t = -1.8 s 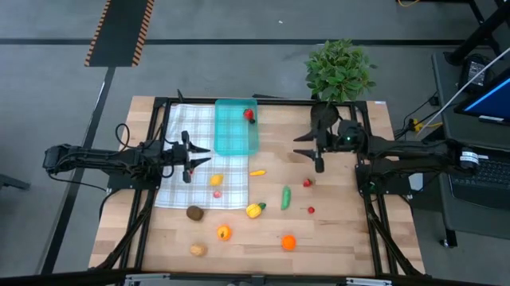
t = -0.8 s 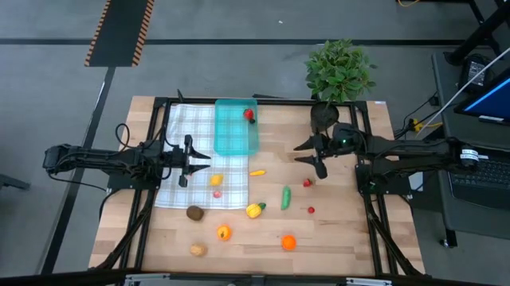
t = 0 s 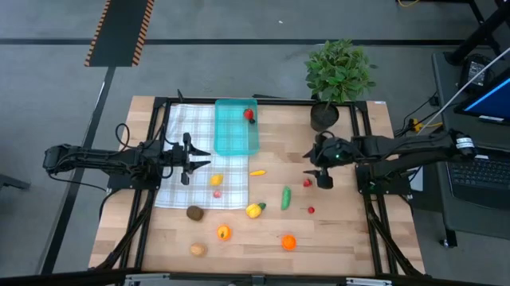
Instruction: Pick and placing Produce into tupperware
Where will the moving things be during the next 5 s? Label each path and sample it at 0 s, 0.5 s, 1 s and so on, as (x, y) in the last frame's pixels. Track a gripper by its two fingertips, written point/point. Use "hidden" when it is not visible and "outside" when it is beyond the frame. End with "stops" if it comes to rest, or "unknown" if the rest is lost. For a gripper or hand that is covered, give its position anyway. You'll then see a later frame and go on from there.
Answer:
small red strawberry: (308, 183) (308, 183) (308, 183) hidden hidden hidden hidden hidden (297, 159) (298, 153) (299, 150)
robot's right gripper: (304, 173)/(303, 159) (310, 182)/(308, 169) (310, 186)/(308, 173) (311, 189)/(309, 176) (308, 190)/(307, 178) (308, 189)/(307, 181) (306, 187)/(306, 181) (297, 183)/(297, 177) (295, 161)/(296, 155) (294, 156)/(295, 150) (295, 154)/(296, 148)

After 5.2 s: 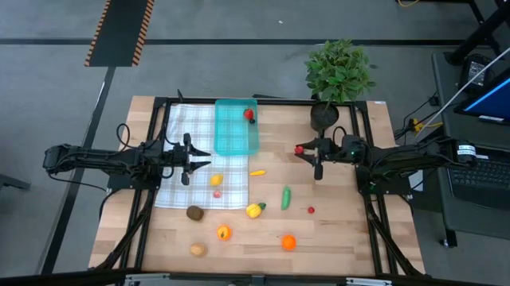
small red strawberry: (299, 149) (299, 147) (295, 142) (283, 139) (269, 133) (259, 130) (252, 129) (245, 131) (238, 133) (230, 135) (230, 135)
robot's right gripper: (295, 153)/(296, 147) (295, 146)/(297, 140) (295, 145)/(297, 139) (277, 139)/(279, 133) (264, 135)/(266, 129) (258, 134)/(260, 128) (249, 132)/(250, 126) (247, 135)/(248, 128) (244, 134)/(247, 124) (259, 125)/(262, 113) (281, 135)/(284, 123)

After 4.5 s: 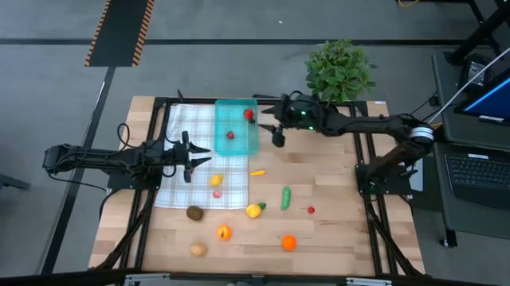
robot's left gripper: (211, 151)/(212, 158) (211, 151)/(212, 158) (206, 155)/(206, 161) (206, 171)/(206, 175) (206, 175)/(206, 177) (206, 168)/(208, 177) (209, 165)/(212, 176) (210, 166)/(214, 177) (215, 174)/(221, 184) stops
robot's right gripper: (259, 125)/(262, 113) (281, 135)/(284, 123) (288, 139)/(291, 127) (288, 150)/(288, 138) stops

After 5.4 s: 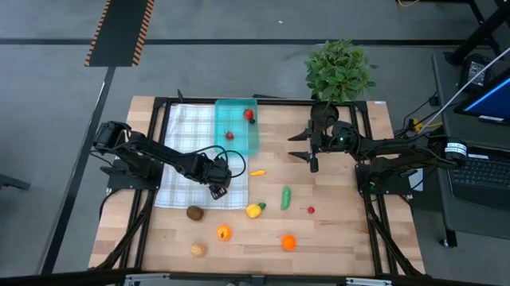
yellow lemon: hidden hidden hidden hidden hidden hidden (221, 159) (218, 162) (216, 158) (215, 143) (214, 129)
robot's left gripper: (214, 172)/(219, 182) (215, 172)/(219, 182) (214, 173)/(218, 183) (213, 177)/(217, 186) (213, 178)/(217, 186) (217, 165)/(220, 175) (223, 156)/(225, 165) (223, 157)/(224, 167) (222, 151)/(223, 161) (216, 131)/(220, 140) (217, 124)/(222, 132)

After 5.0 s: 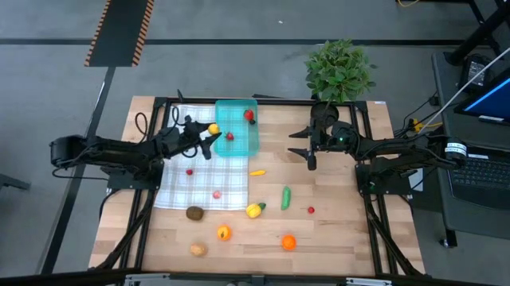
yellow lemon: (214, 129) (228, 114) (233, 114) (232, 114) (231, 115) (232, 118) (234, 119) (231, 115) (231, 116) (232, 117) (235, 118)
robot's left gripper: (217, 124)/(222, 132) (231, 109)/(236, 117) (235, 111)/(239, 119) (231, 111)/(236, 119) (232, 116)/(236, 123) (231, 116)/(235, 124) (232, 114)/(236, 122) (229, 116)/(233, 127) (214, 134)/(216, 146) (202, 147)/(202, 159) (198, 159)/(199, 169)

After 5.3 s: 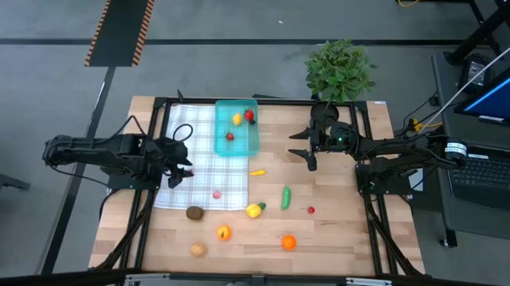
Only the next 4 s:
yellow lemon: (237, 119) (235, 118) (231, 117) (228, 117) (226, 118) (228, 117) (231, 117) (234, 118) (236, 119)

